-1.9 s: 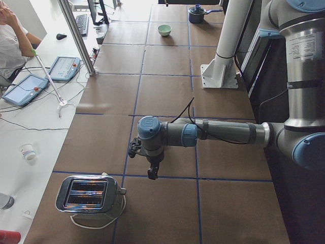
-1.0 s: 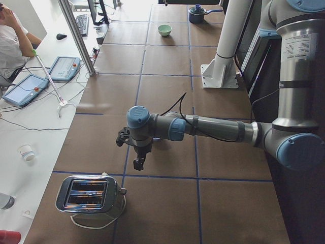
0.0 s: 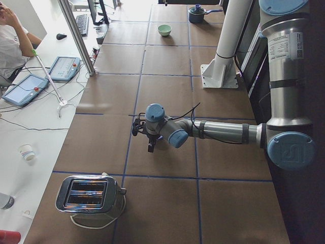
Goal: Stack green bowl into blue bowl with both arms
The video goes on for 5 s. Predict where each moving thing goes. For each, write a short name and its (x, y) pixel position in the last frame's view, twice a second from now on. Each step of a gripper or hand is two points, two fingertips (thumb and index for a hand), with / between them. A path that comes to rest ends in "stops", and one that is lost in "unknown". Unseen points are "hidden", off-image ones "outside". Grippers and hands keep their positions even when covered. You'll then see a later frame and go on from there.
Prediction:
blue bowl: (154, 133) (154, 133) (154, 131) (153, 118) (150, 88) (159, 73) (162, 70) stops
hand on the left: (2, 12)/(1, 6) (2, 12)/(1, 6) (2, 12)/(1, 6) (2, 13)/(0, 8) (2, 18)/(0, 14) outside outside (2, 20)/(0, 18) (22, 34)/(21, 31) (29, 43)/(29, 41) (29, 49)/(31, 48)
hand on the right: (5, 9)/(2, 3) (5, 9)/(2, 3) (5, 9)/(2, 3) (6, 10)/(3, 4) (10, 12)/(9, 6) outside outside outside outside outside outside
robot's left gripper: (151, 151)/(154, 136) (157, 146)/(158, 133) (157, 142)/(157, 136) (154, 127)/(154, 126) (155, 90)/(154, 90) (163, 76)/(162, 76) (165, 76)/(165, 76) (166, 78)/(165, 73) (159, 83)/(160, 75) (140, 110)/(147, 100) (135, 157)/(144, 142)

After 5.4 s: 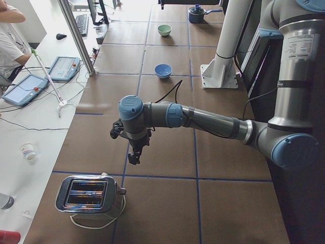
green bowl: (165, 30) (165, 30) (165, 31) (163, 33) (158, 42) (156, 51) (163, 63) (164, 65) (164, 67) stops
robot's left gripper: (142, 164)/(150, 147) (143, 164)/(151, 147) (143, 165)/(151, 148) (149, 171)/(156, 153) (151, 173)/(157, 154) (152, 173)/(158, 155) stops
robot's right gripper: (163, 13)/(162, 10) (162, 25)/(162, 21) (162, 27)/(162, 25) (160, 28)/(160, 27) (153, 32)/(153, 32) (156, 46)/(157, 46) (165, 58)/(165, 58) (165, 62)/(165, 62) (165, 63)/(165, 62) (160, 59)/(163, 55) (151, 39)/(152, 34)

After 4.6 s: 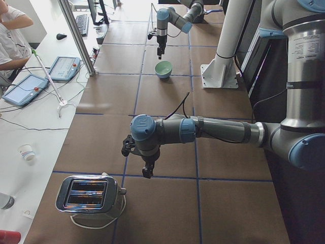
robot's left gripper: (151, 174)/(157, 156) (152, 176)/(158, 158) (156, 183)/(161, 164) (155, 182)/(160, 163) (155, 181)/(160, 163) (155, 181)/(160, 162) (155, 181)/(160, 162) (155, 181)/(160, 162) (156, 182)/(161, 163) (159, 185)/(164, 166) (162, 186)/(166, 168)
robot's right gripper: (159, 57)/(161, 52) (151, 37)/(152, 31) (160, 14)/(158, 10) (171, 5)/(170, 0) stops

